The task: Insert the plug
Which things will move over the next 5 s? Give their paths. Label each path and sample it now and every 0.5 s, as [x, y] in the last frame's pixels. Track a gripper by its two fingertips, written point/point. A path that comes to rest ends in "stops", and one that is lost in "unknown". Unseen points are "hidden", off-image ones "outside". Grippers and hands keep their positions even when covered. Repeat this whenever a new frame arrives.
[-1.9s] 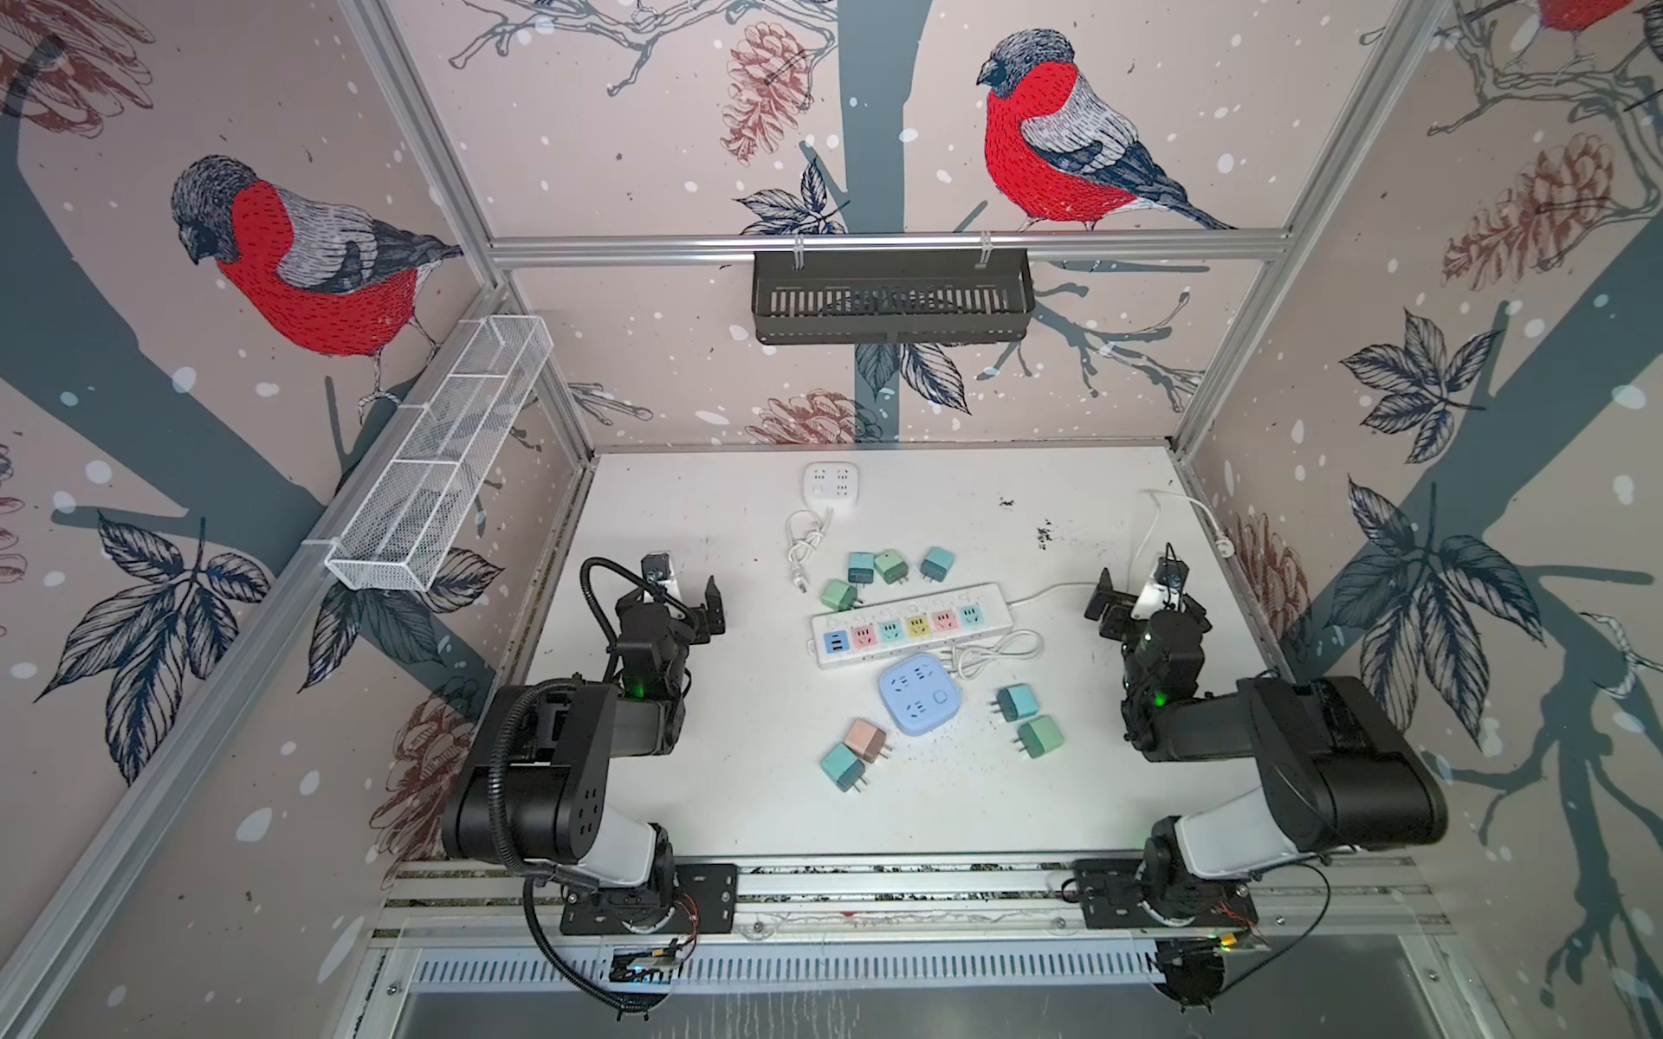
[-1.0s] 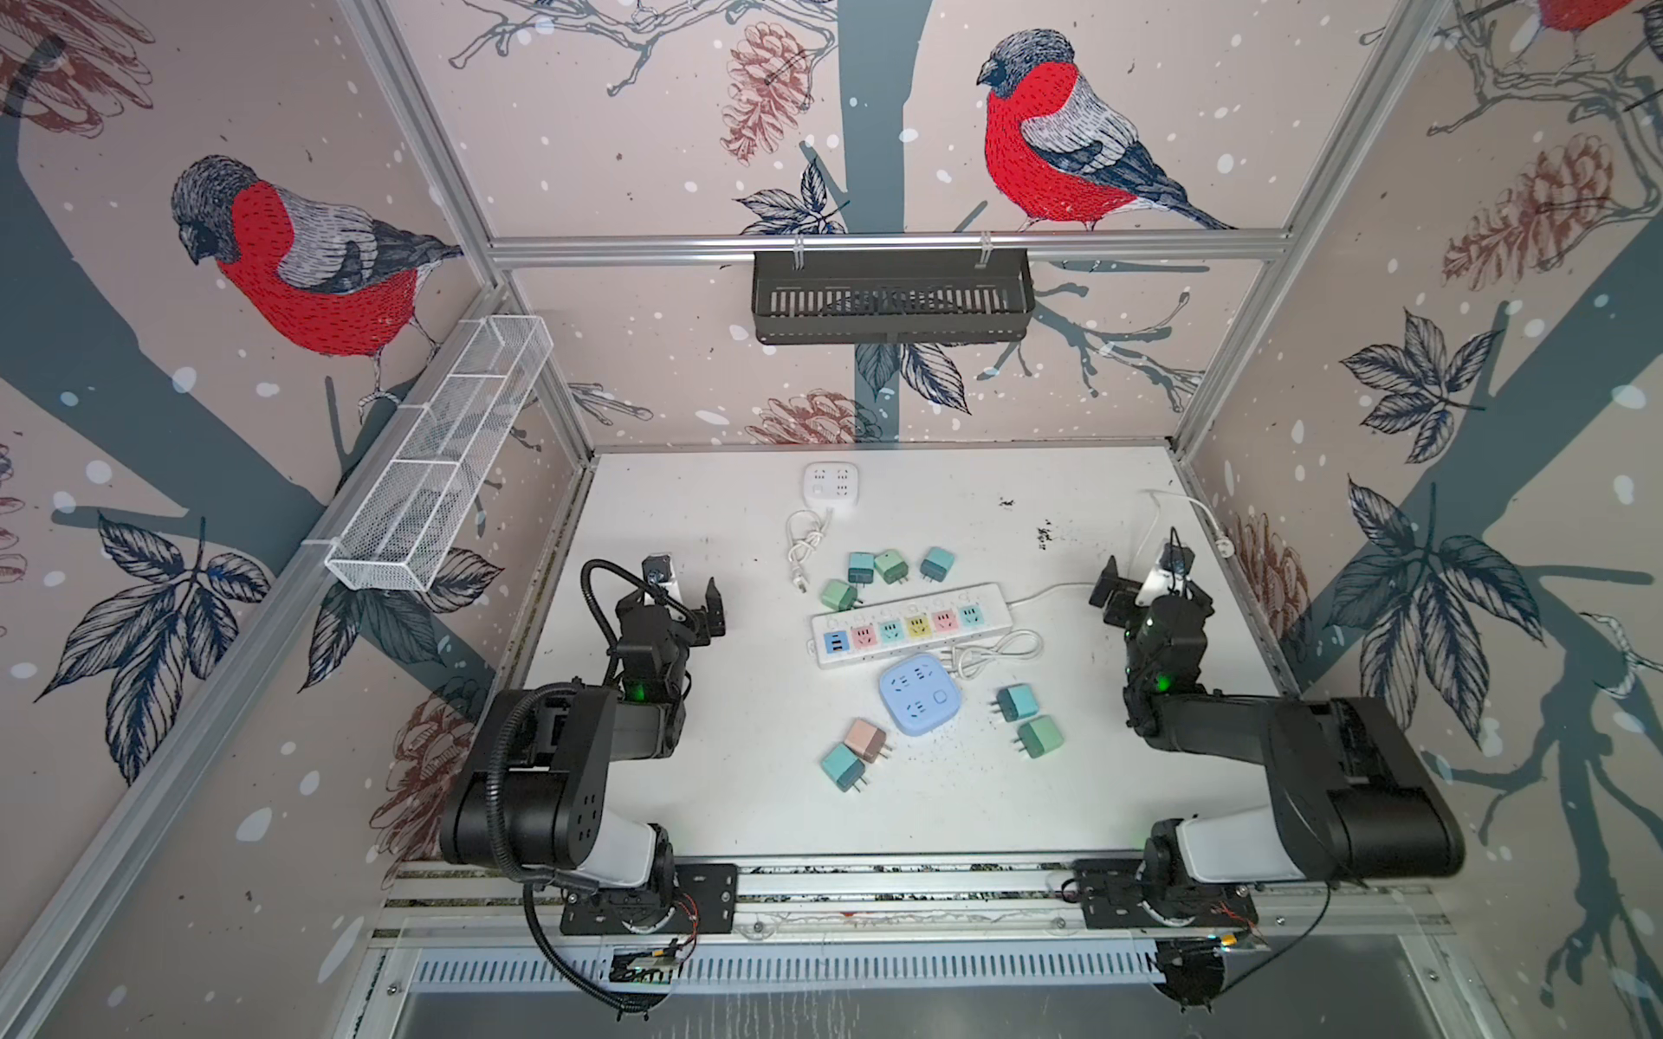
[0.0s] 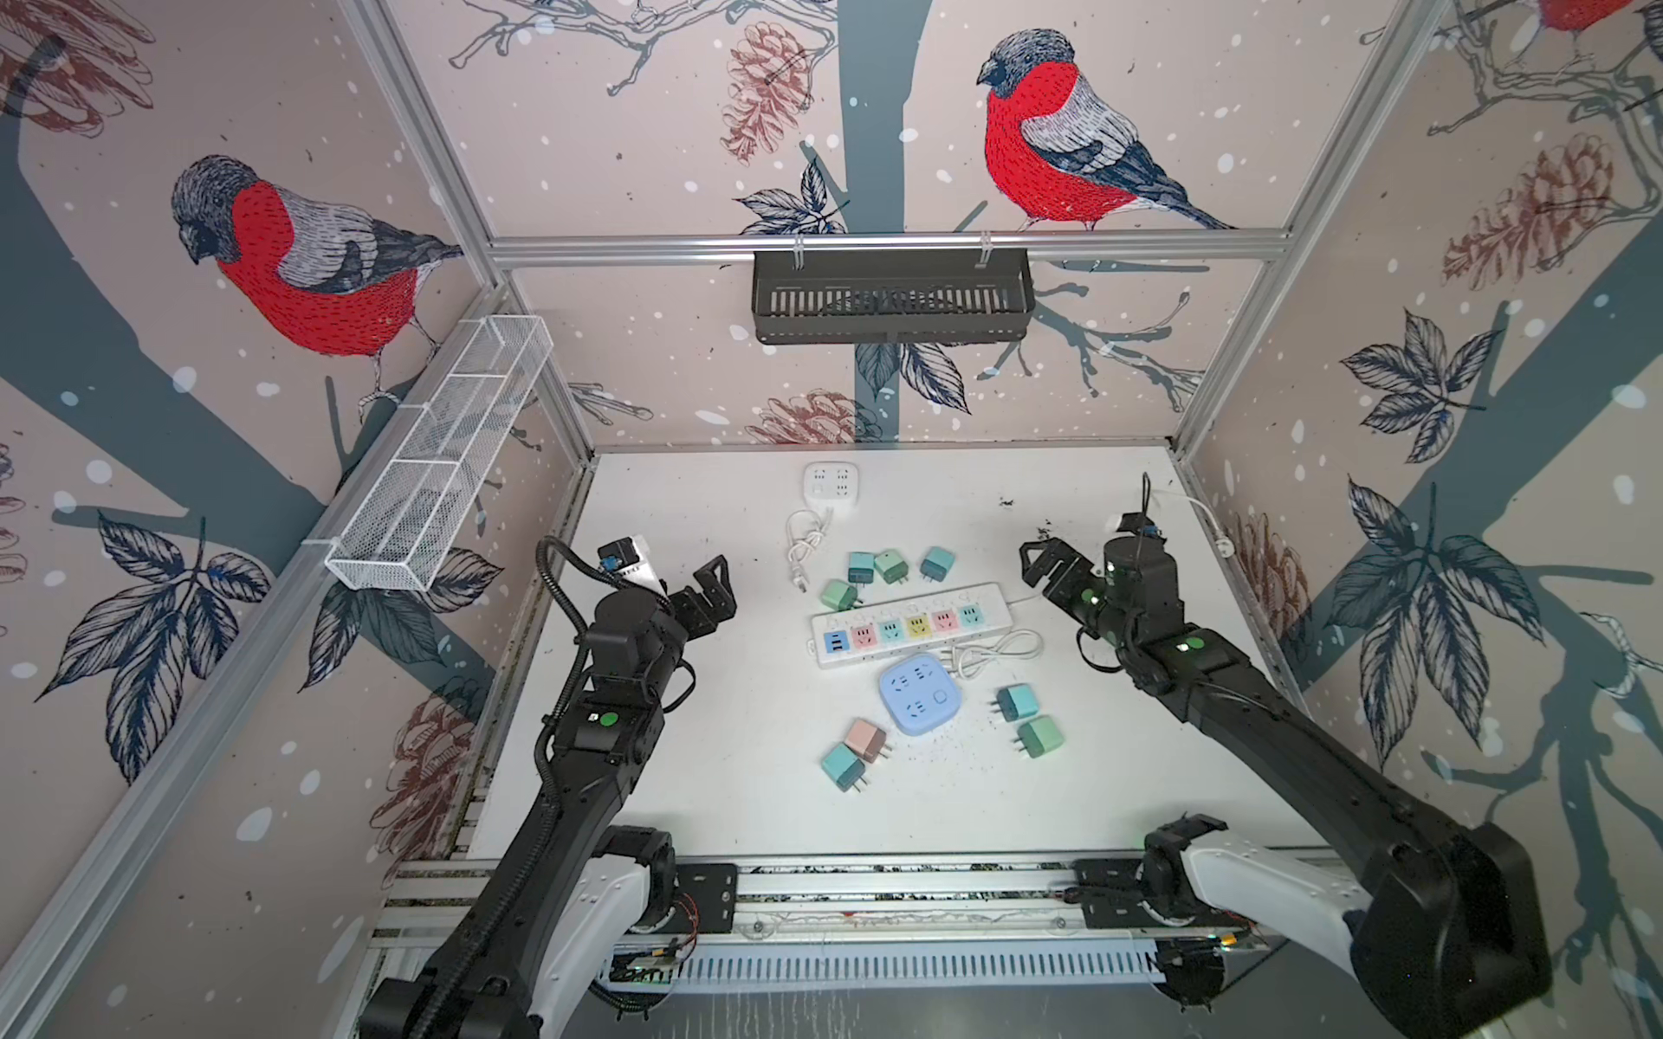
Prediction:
blue square power socket: [917, 694] [917, 694] [917, 695] [920, 699] [926, 715] [930, 736] [929, 738] [925, 740] [909, 691] [897, 678] [908, 688]
robot's left gripper: [665, 582]/[722, 560] [685, 558]/[738, 542] [698, 565]/[744, 552] [674, 582]/[720, 570] [655, 591]/[702, 581] [654, 591]/[702, 578] [657, 592]/[705, 579] [657, 592]/[703, 580] [651, 591]/[697, 581] [646, 594]/[692, 583] [722, 607]/[752, 598]
robot's right gripper: [1025, 547]/[1070, 582] [977, 560]/[1023, 586] [911, 620]/[972, 629] [892, 653]/[950, 660] [901, 669]/[965, 676] [891, 704]/[957, 702] [946, 699]/[1008, 712] [916, 703]/[969, 719] [896, 666]/[945, 680] [881, 664]/[936, 673] [915, 705]/[966, 709]

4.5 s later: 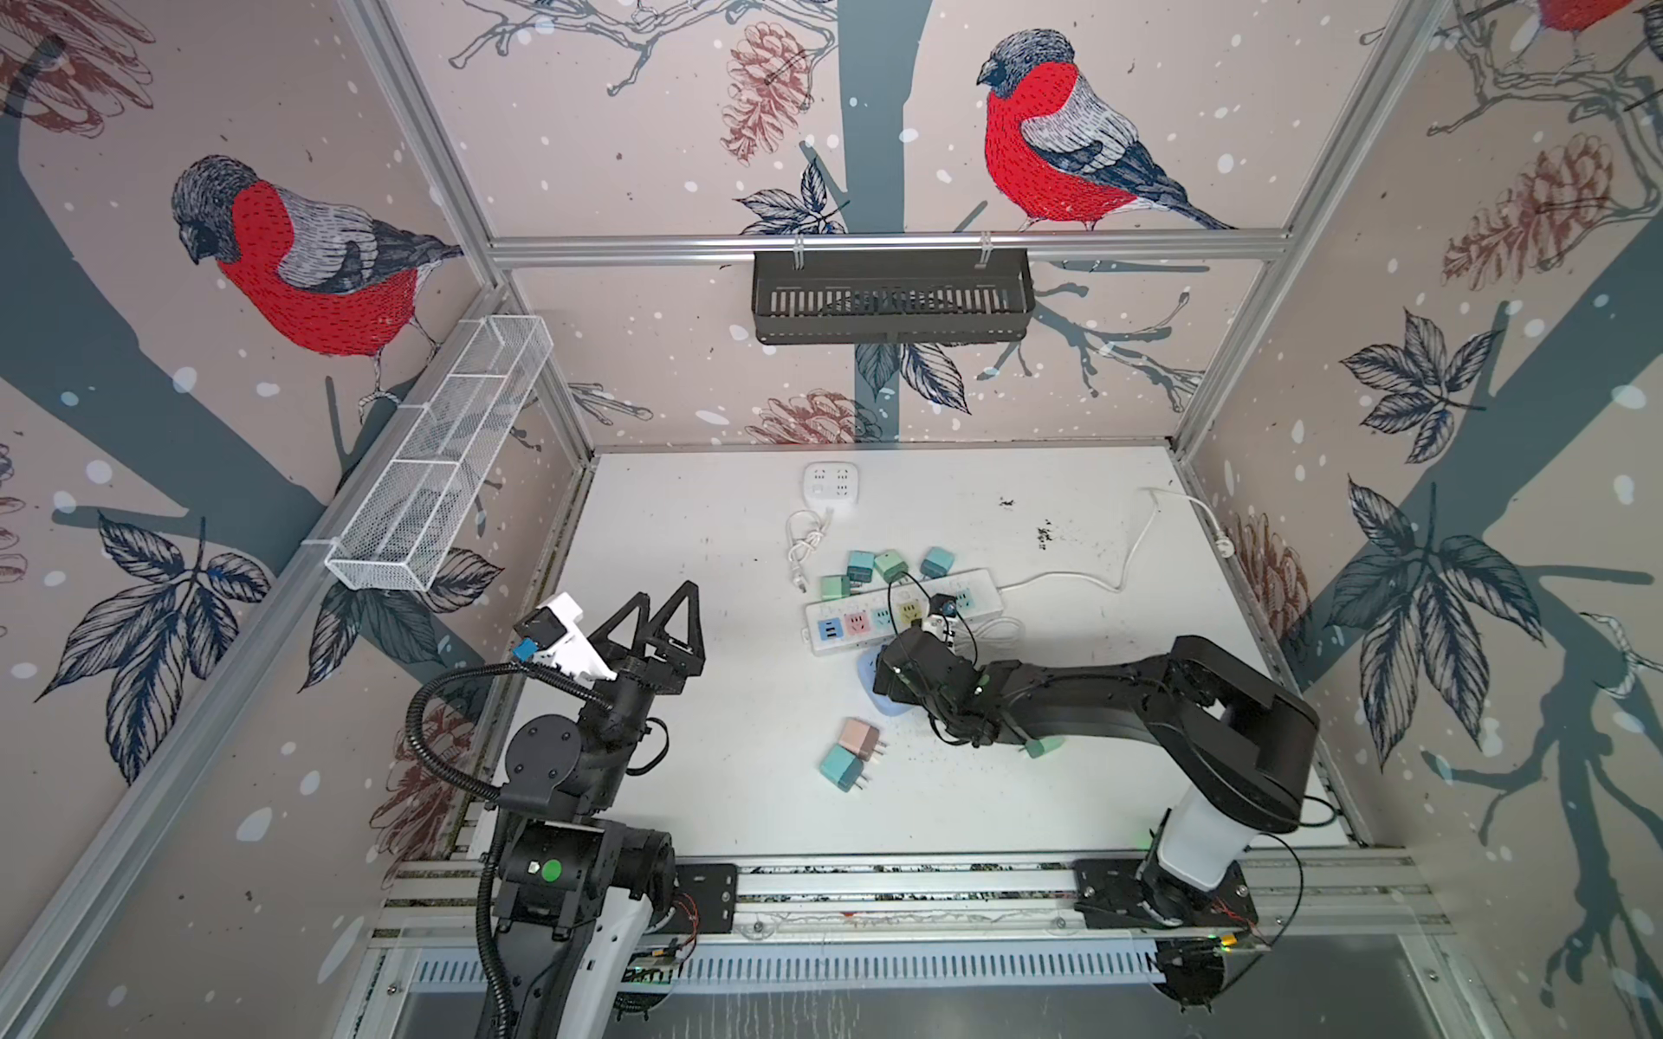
blue square power socket: [897, 678] [908, 688] [919, 699] [930, 709] [949, 720] [967, 731] stops
robot's left gripper: [646, 594]/[692, 583] [722, 607]/[752, 598] [845, 674]/[873, 676] [884, 675]/[908, 679] [919, 705]/[942, 711] [931, 727]/[956, 736] [881, 621]/[943, 636] [821, 586]/[887, 592] [832, 586]/[898, 589] stops
robot's right gripper: [881, 664]/[936, 673] [915, 705]/[966, 709] [940, 712]/[972, 717] [966, 718]/[993, 725] [1015, 699]/[1044, 713] [1035, 708]/[1077, 730] [1022, 714]/[1065, 736] [1023, 719]/[1067, 742] [1030, 738]/[1066, 755] stops

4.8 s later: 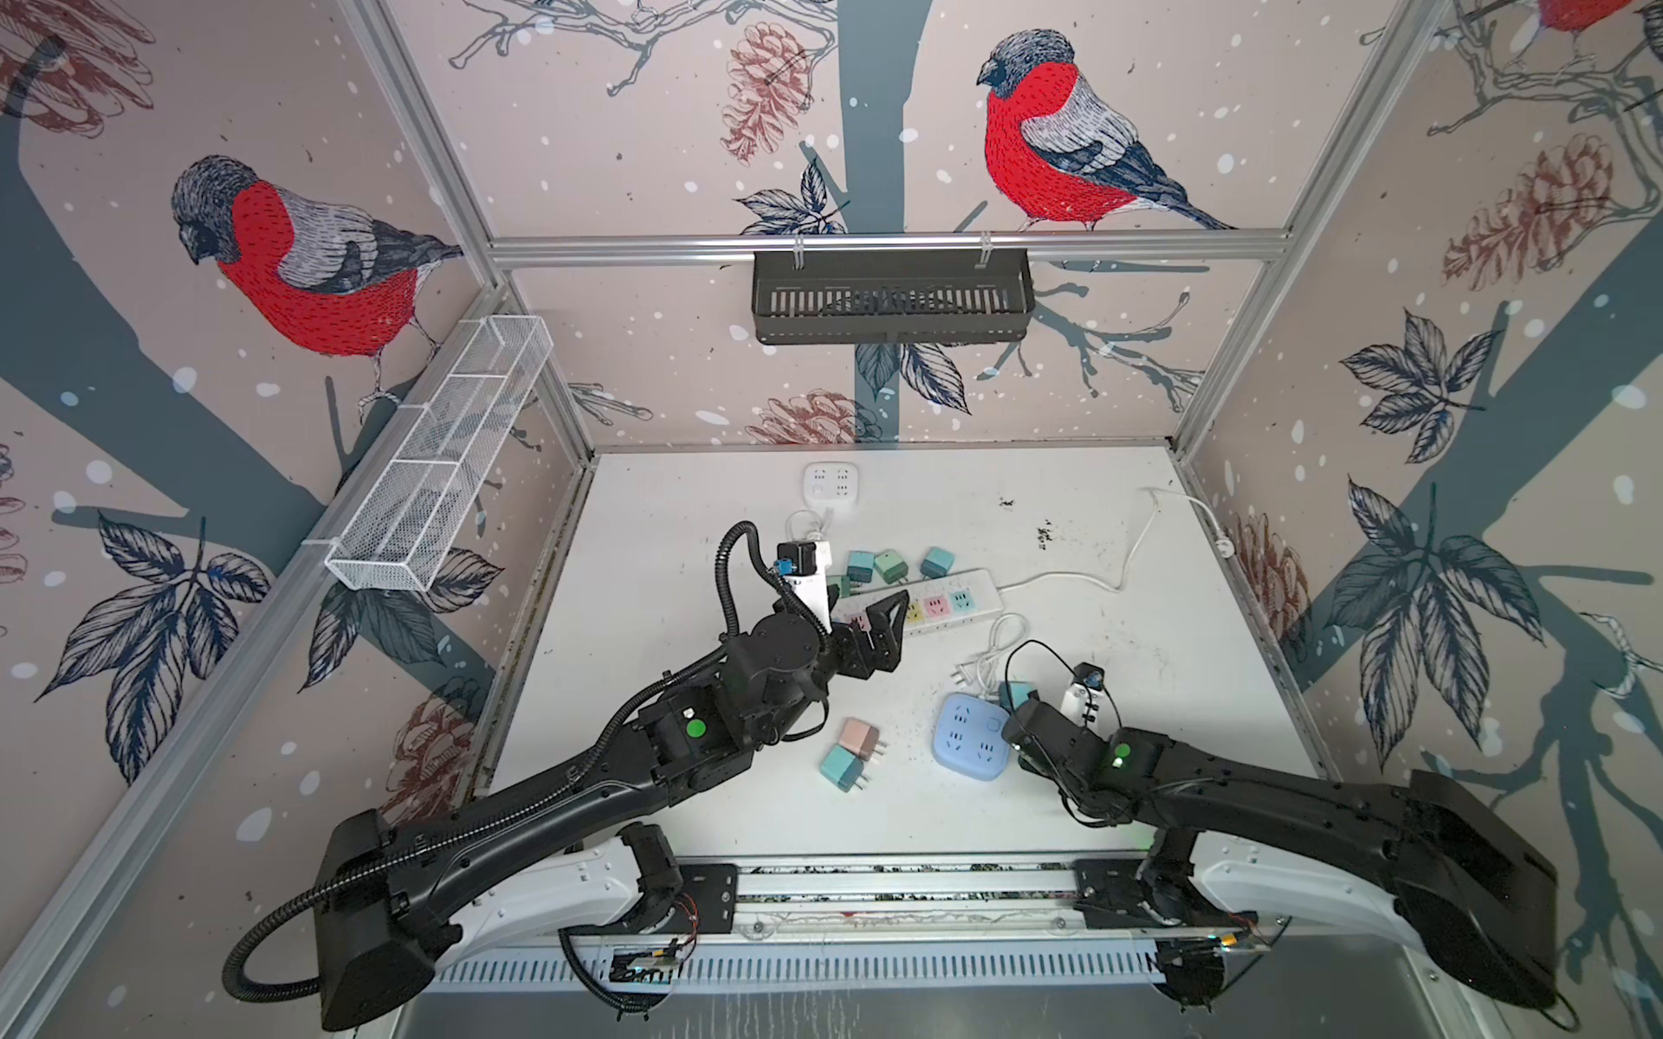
green plug adapter: hidden hidden [1055, 694] [1070, 623] [1054, 608] [1013, 646] [1006, 670] [1015, 676] [1019, 669] hidden hidden
robot's left gripper: [838, 587]/[904, 594] [834, 590]/[899, 596] [831, 569]/[899, 580] [841, 541]/[914, 563] [864, 546]/[931, 580] [901, 579]/[957, 625] [968, 601]/[1014, 646] [982, 619]/[1024, 665] [1001, 631]/[1033, 666] [1007, 647]/[1035, 683] [1023, 662]/[1036, 679]
robot's right gripper: [1029, 732]/[1064, 746] [1035, 733]/[1059, 742] [1038, 704]/[1064, 716] [1057, 616]/[1084, 626] [1036, 590]/[1064, 593] [987, 660]/[1011, 644] [971, 691]/[995, 667] [988, 676]/[1015, 654] stops

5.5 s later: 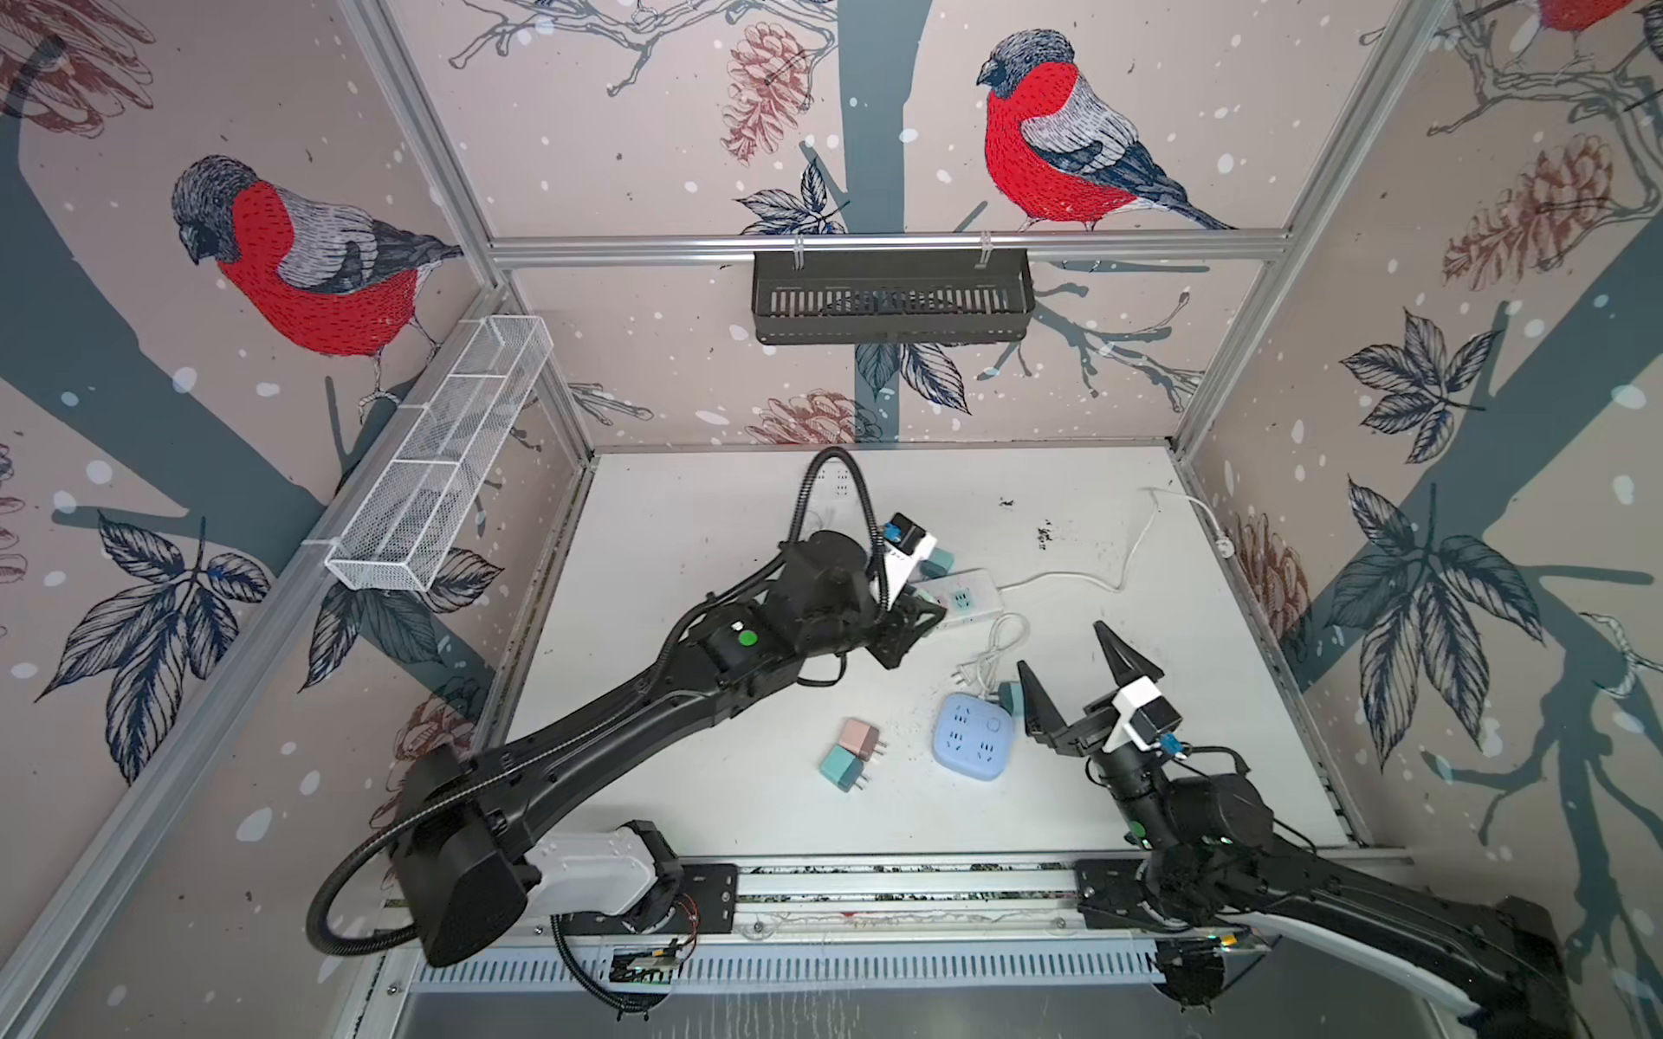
green plug adapter: hidden [876, 623] hidden hidden hidden hidden hidden hidden hidden hidden [980, 738]
robot's left gripper: [930, 602]/[945, 615] [875, 608]/[889, 626] [938, 682]/[944, 704] [976, 727]/[975, 750] [994, 735]/[991, 757] [1007, 737]/[1002, 758] [1009, 735]/[1005, 755] [1005, 734]/[1001, 754] [1002, 735]/[998, 755] [987, 695]/[978, 774] [843, 580]/[897, 635]
robot's right gripper: [1021, 661]/[1094, 624] [1103, 610]/[1167, 621] [1077, 613]/[1140, 629] [1077, 609]/[1137, 629] [1080, 609]/[1139, 630] [1079, 610]/[1138, 631] [1081, 610]/[1140, 632] [1083, 610]/[1141, 633] [1077, 605]/[1136, 629] [1070, 600]/[1129, 624] [1048, 596]/[1103, 623]

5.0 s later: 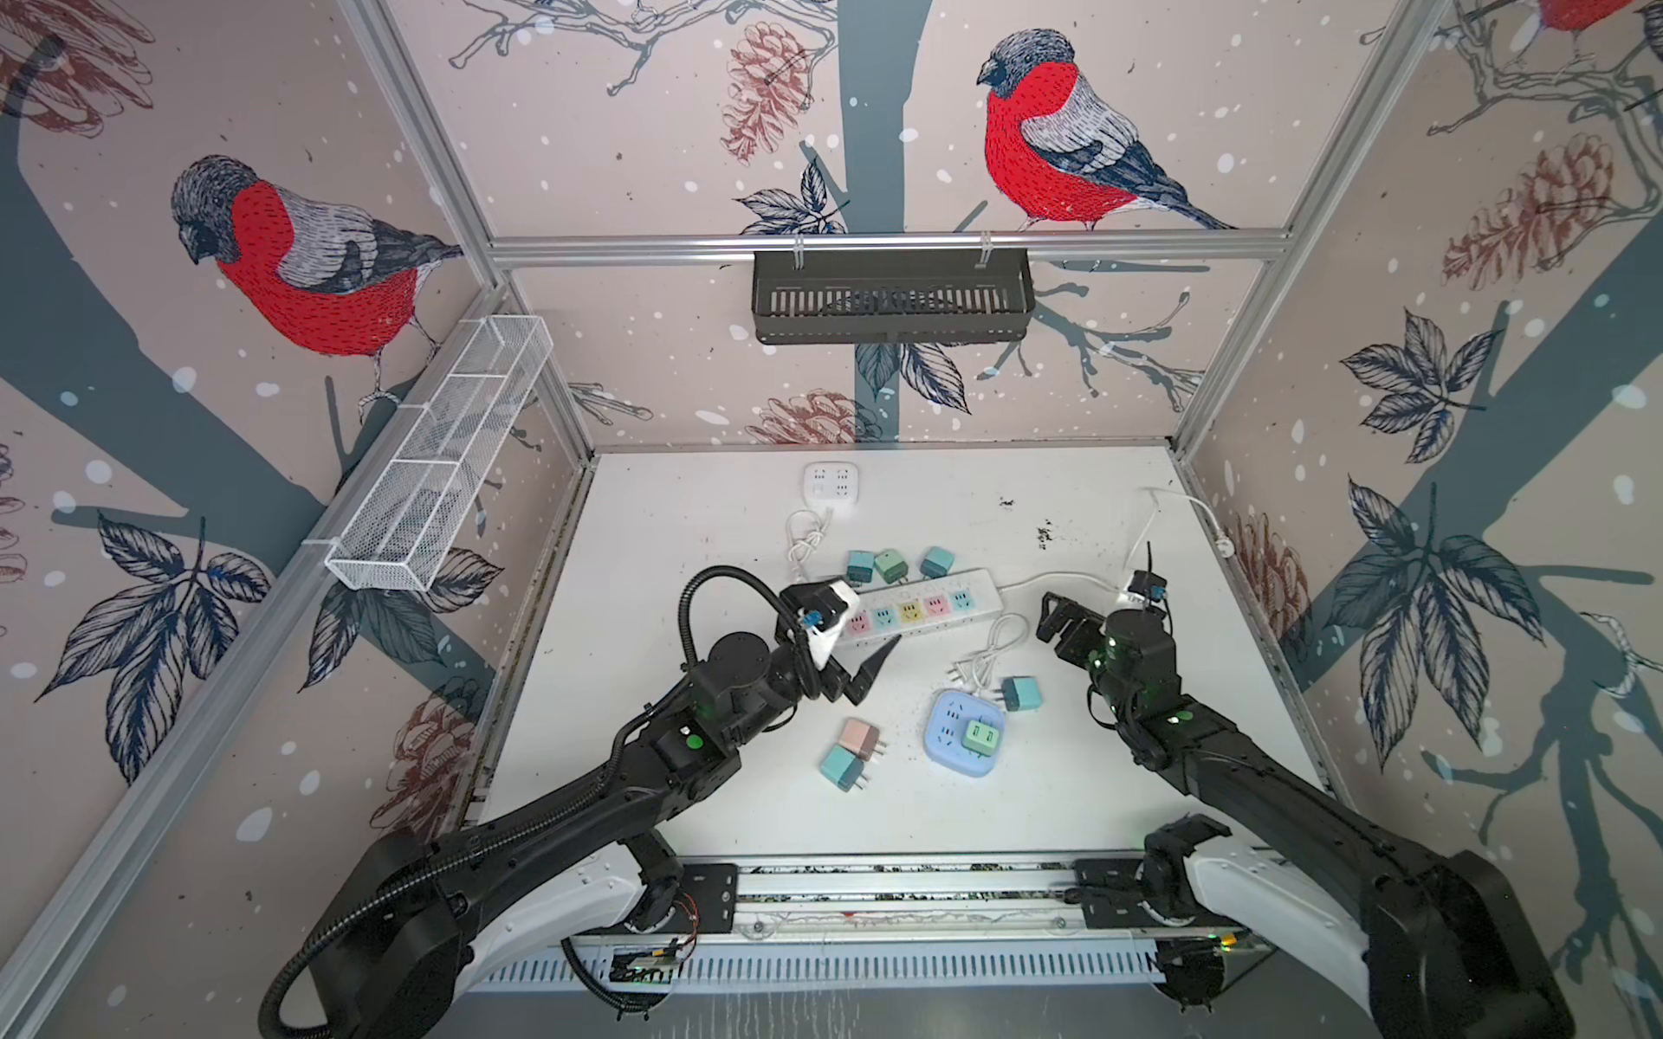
robot's left gripper: [843, 580]/[897, 635] [809, 503]/[879, 511] [768, 531]/[837, 537] stops
robot's right gripper: [1048, 596]/[1103, 623] [1085, 585]/[1127, 632] [1066, 616]/[1108, 646] [1014, 645]/[1064, 669] [1006, 671]/[1051, 693] [1007, 683]/[1053, 705] [1023, 697]/[1067, 720] [1026, 695]/[1062, 711] [1027, 693]/[1064, 709] [1039, 694]/[1069, 707] [1031, 678]/[1058, 690]

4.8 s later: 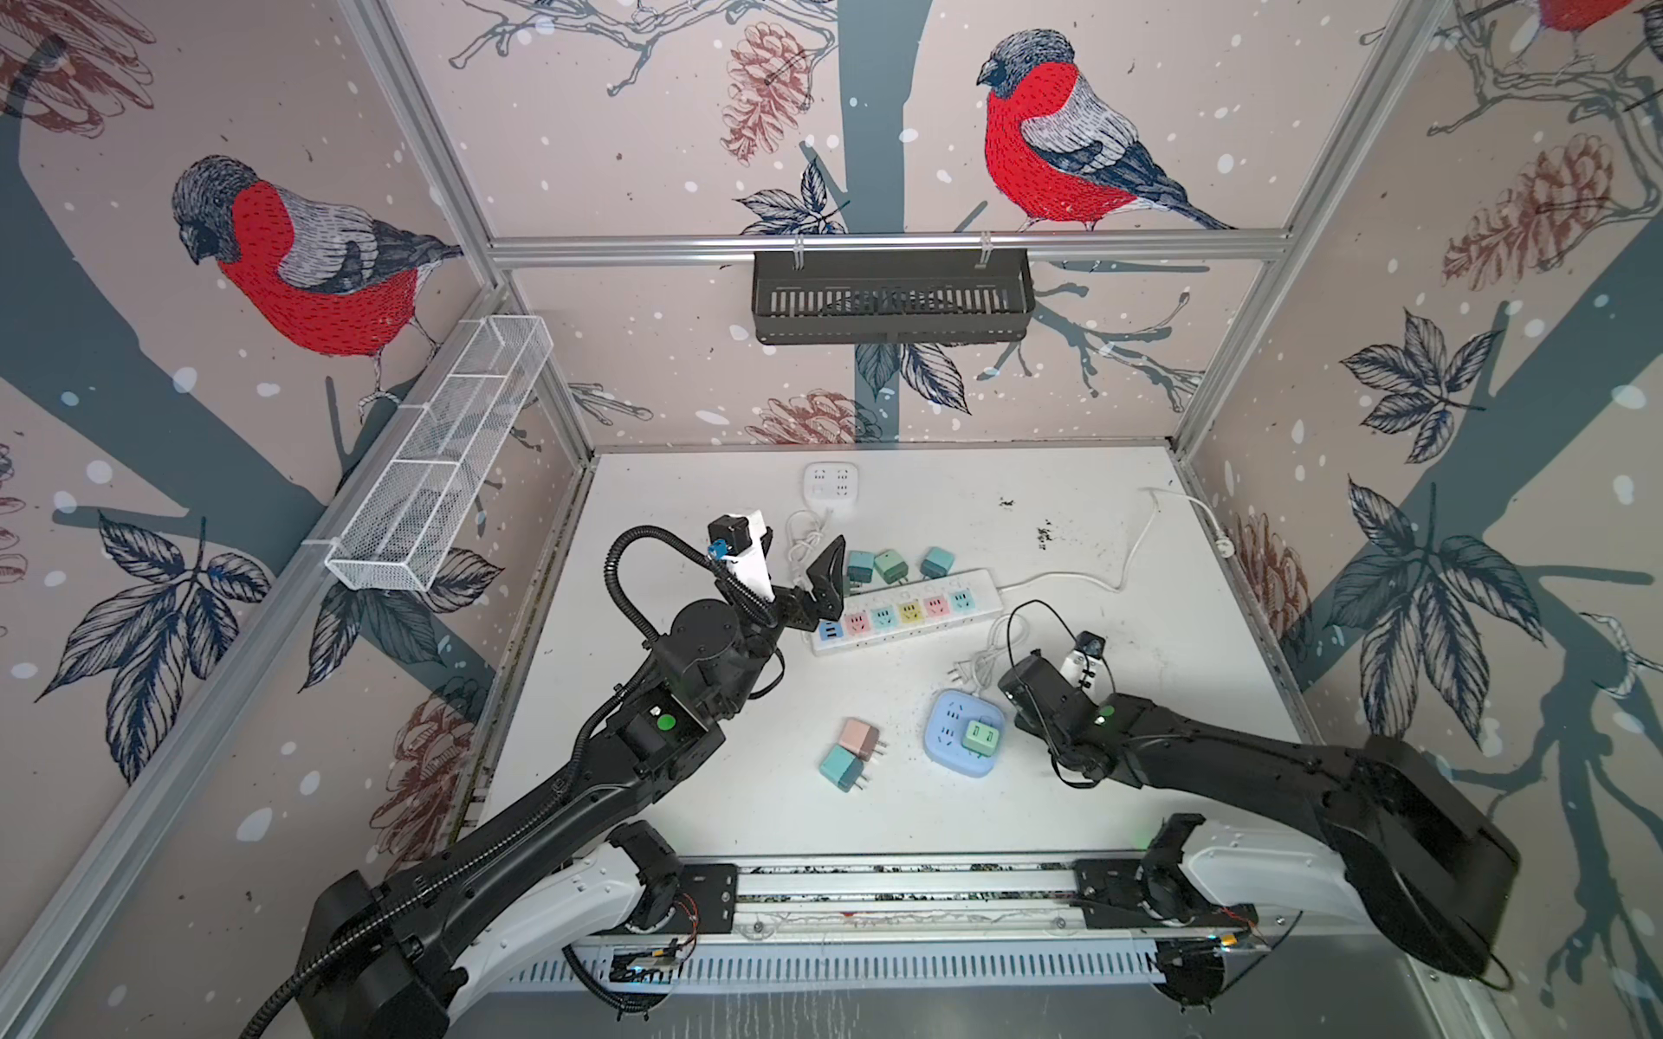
teal plug adapter: hidden [1034, 652] [1016, 642] [989, 664] [990, 666] [983, 652] [978, 641] [951, 615] [892, 588] [870, 597] hidden
robot's left gripper: [771, 530]/[840, 538] [795, 523]/[863, 538] [860, 535]/[911, 570] [933, 579]/[967, 628] [946, 595]/[975, 645] [960, 610]/[987, 667] [983, 625]/[1004, 670] [975, 622]/[987, 642] [884, 565]/[901, 578] [889, 616]/[899, 637] [930, 692]/[927, 714]
robot's right gripper: [1035, 695]/[1062, 707] [1015, 657]/[1041, 662] [995, 651]/[1022, 639] [970, 676]/[996, 650] [969, 680]/[996, 653] [967, 660]/[996, 634] [957, 657]/[986, 631] [949, 676]/[1017, 616] [1019, 669]/[1090, 629] [1077, 617]/[1146, 615] [1107, 606]/[1169, 614]

